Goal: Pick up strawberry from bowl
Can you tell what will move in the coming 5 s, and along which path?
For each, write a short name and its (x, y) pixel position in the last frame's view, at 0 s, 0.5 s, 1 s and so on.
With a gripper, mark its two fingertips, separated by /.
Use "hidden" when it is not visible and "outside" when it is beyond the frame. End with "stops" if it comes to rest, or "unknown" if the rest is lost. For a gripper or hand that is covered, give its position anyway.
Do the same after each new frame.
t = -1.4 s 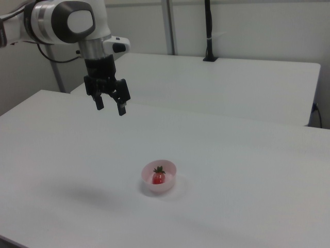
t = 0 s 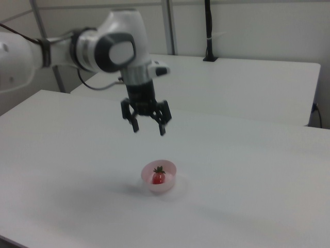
red strawberry: (159, 177) (159, 177) (159, 177) (158, 175) (156, 165) (156, 159) (180, 188) (204, 218) (212, 229) stops
gripper: (162, 134)/(138, 132) (165, 160)/(145, 159) (166, 170)/(147, 172) (169, 178)/(151, 179) (166, 179)/(155, 181) (162, 158)/(150, 159) (193, 191)/(180, 190) (220, 226)/(206, 224) (229, 228)/(203, 224) (188, 147)/(161, 140) (139, 111)/(115, 108)

